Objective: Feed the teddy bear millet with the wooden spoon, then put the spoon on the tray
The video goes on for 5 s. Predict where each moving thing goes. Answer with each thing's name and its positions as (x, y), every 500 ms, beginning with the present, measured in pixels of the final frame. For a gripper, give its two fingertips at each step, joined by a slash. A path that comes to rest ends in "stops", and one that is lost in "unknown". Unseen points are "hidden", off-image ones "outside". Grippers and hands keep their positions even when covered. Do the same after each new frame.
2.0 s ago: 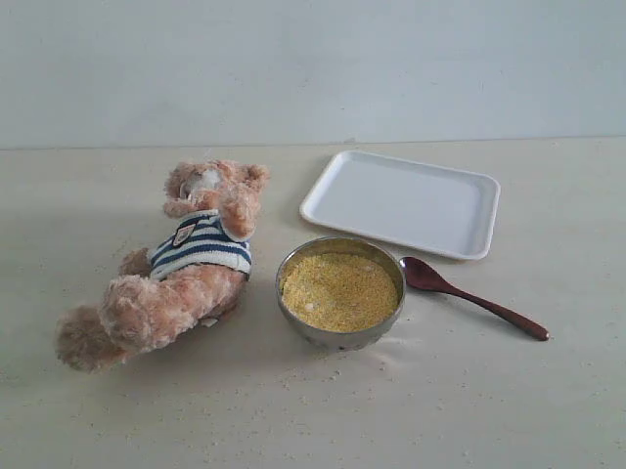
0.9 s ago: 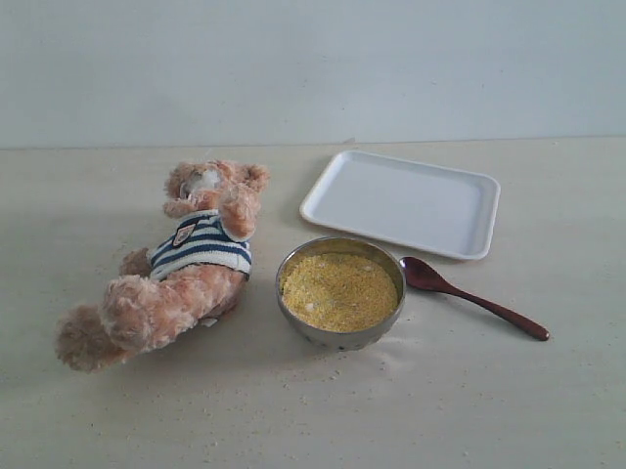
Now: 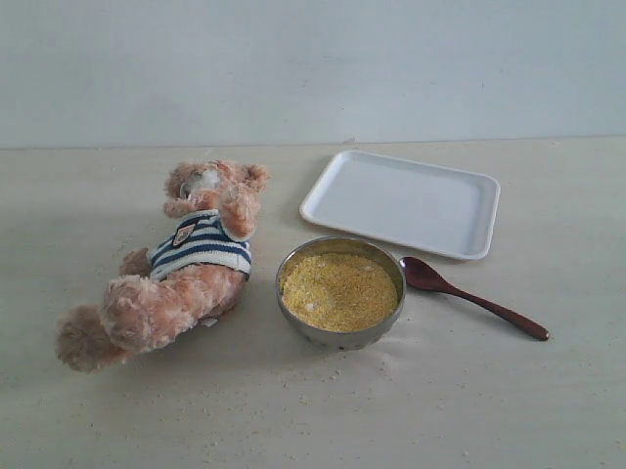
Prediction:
teddy bear in striped sweater: (176, 268) (176, 268) (176, 268) (181, 266) (205, 258) (205, 261) (171, 274) (130, 290) (105, 315) (104, 343) (103, 349)
left gripper: outside (91, 235)/(25, 266) (152, 222)/(79, 253) (198, 235)/(142, 268) (232, 249)/(183, 273) (228, 240)/(183, 287) (187, 260)/(142, 303) (138, 287)/(93, 318) (108, 320)/(62, 343) (104, 349)/(60, 370) (100, 357)/(57, 378)

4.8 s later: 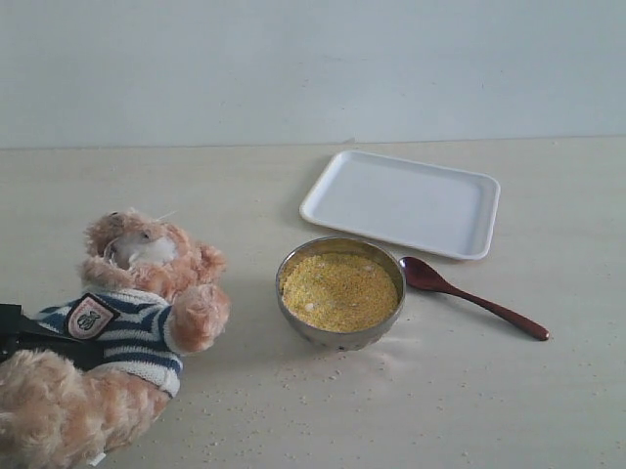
dark wooden spoon: (468, 296) (468, 296) (468, 296) (468, 296) (468, 296) (468, 296) (468, 296) (468, 296) (468, 296) (472, 270) (475, 244)
right gripper: outside outside outside outside outside outside (580, 250)/(574, 217) (512, 307)/(526, 281) (479, 333)/(509, 319) (492, 306)/(514, 294) (505, 279)/(519, 269)

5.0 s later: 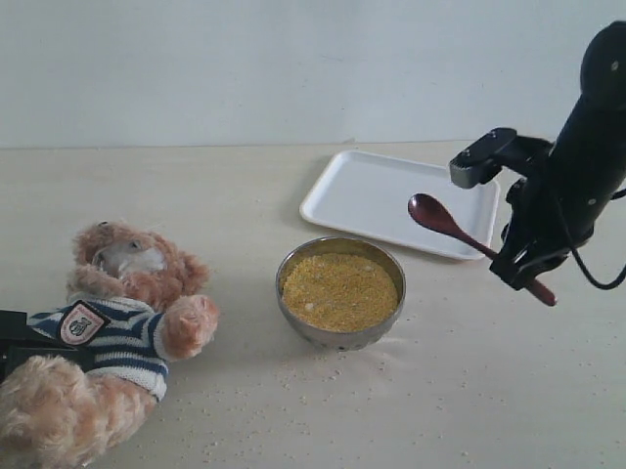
dark wooden spoon: (475, 244) (442, 241) (409, 237) (386, 259) (383, 280) (381, 290) (379, 297) (378, 300) (375, 299) (374, 292) (374, 287)
right gripper: (505, 279)/(519, 269) (472, 294)/(484, 274) (439, 309)/(448, 278) (421, 327)/(426, 294) (408, 354)/(418, 318) (402, 366)/(415, 328) (399, 374)/(413, 335) (399, 377)/(412, 337) (396, 371)/(411, 333) (389, 352)/(413, 320) (381, 334)/(417, 310)

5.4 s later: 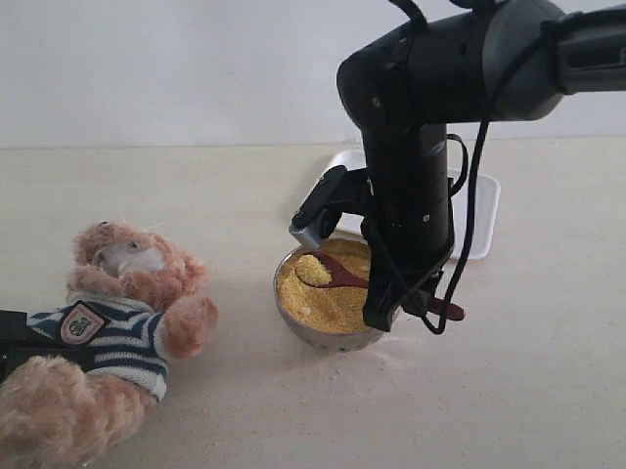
dark wooden spoon: (374, 286) (373, 271) (383, 258) (383, 267) (381, 280) (322, 269) (210, 255) (173, 268) (172, 251) (171, 239) (171, 234)
right gripper: (377, 327)/(415, 313) (376, 305)/(413, 302) (383, 289)/(421, 292) (384, 297)/(422, 302) (383, 310)/(420, 316) (324, 308)/(364, 307) (209, 311)/(256, 291) (169, 337)/(214, 302) (176, 332)/(207, 296) (180, 328)/(203, 292) (179, 324)/(203, 288)

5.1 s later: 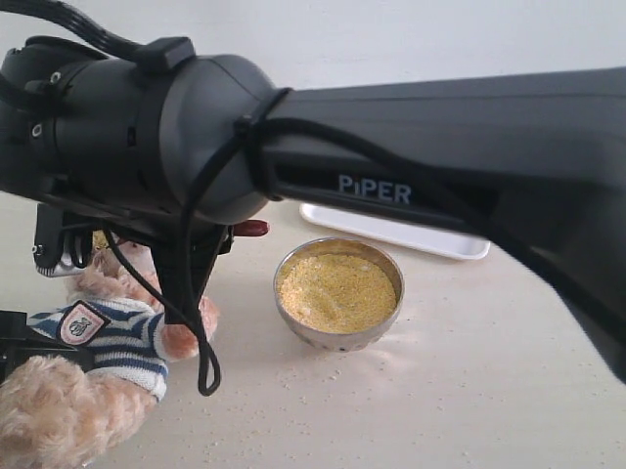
dark wooden spoon: (171, 234) hidden hidden hidden hidden hidden hidden (375, 178) (395, 231) (391, 240) hidden
right gripper: (179, 323)/(202, 287) (195, 329)/(205, 295) (210, 334)/(208, 302) (224, 334)/(212, 303) (227, 312)/(221, 281) (230, 290)/(230, 258) (279, 266)/(289, 234) (384, 260)/(404, 229) (424, 320)/(435, 284) (424, 322)/(430, 285) (430, 319)/(425, 284)

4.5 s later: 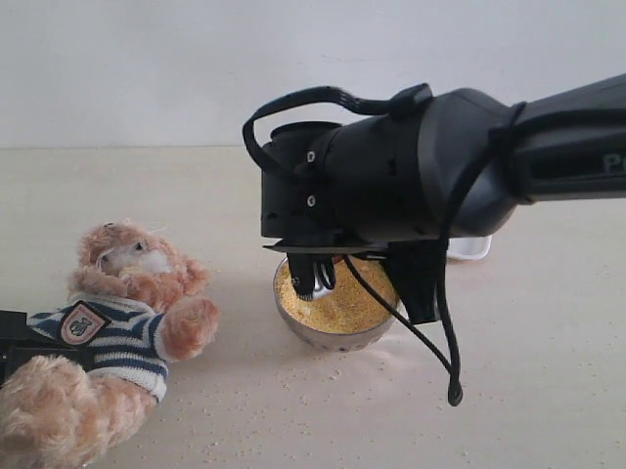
dark wooden spoon: (391, 240) hidden hidden (389, 278) (388, 280) (386, 286) (385, 293) (383, 289) (381, 290) (380, 284) (393, 274)
right gripper: (424, 322)/(430, 285) (430, 319)/(425, 284) (430, 322)/(422, 287) (427, 340)/(422, 303) (424, 358)/(423, 319) (419, 370)/(422, 330) (414, 381)/(421, 340) (395, 371)/(411, 332) (389, 364)/(411, 327) (386, 352)/(413, 317) (397, 334)/(431, 302)

